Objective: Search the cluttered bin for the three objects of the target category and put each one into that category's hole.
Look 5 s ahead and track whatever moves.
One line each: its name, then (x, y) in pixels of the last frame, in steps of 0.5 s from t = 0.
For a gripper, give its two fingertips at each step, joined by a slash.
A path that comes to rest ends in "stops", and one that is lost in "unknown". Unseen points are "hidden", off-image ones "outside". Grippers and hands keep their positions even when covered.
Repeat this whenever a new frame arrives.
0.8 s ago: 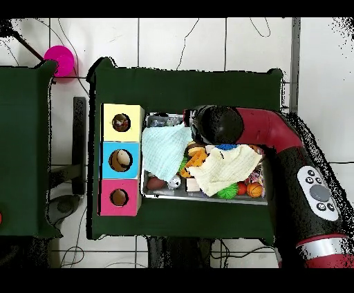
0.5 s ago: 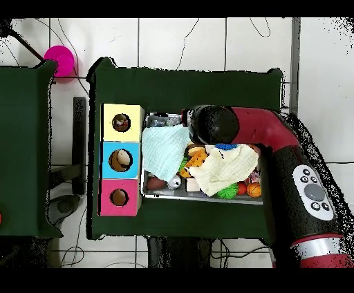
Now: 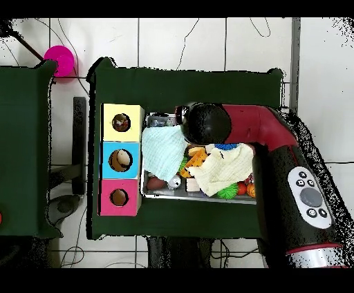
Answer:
gripper: (193, 111)/(193, 111) (213, 112)/(213, 112) (241, 118)/(241, 118) (248, 123)/(248, 123) (245, 125)/(245, 125) (237, 125)/(237, 125) (230, 121)/(230, 121) (224, 120)/(227, 121) (222, 123)/(233, 123) (224, 126)/(235, 127) (221, 129)/(231, 129)

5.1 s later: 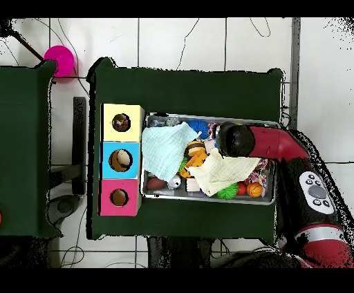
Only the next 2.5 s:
gripper: (220, 129)/(230, 130) (213, 129)/(224, 129) (213, 130)/(224, 130) (211, 128)/(221, 129) (210, 127)/(220, 128) (214, 128)/(214, 128)

